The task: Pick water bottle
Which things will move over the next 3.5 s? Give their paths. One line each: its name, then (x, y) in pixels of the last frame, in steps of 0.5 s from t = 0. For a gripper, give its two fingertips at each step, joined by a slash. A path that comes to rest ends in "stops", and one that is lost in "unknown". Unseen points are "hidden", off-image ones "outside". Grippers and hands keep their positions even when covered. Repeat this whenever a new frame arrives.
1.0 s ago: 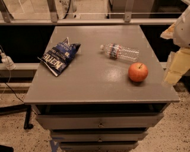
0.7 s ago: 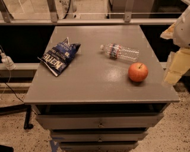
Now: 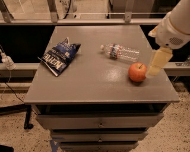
clear plastic water bottle: (121, 53) (121, 53) (121, 53) (121, 53) (121, 53) (121, 52) (120, 51) (119, 47)
robot gripper with yellow fingers: (149, 77)/(149, 34) (138, 68)/(141, 31) (129, 61)/(134, 28) (123, 58)/(131, 30) (119, 59)/(128, 33) (118, 60)/(125, 39) (117, 60)/(122, 46) (116, 55)/(121, 43)

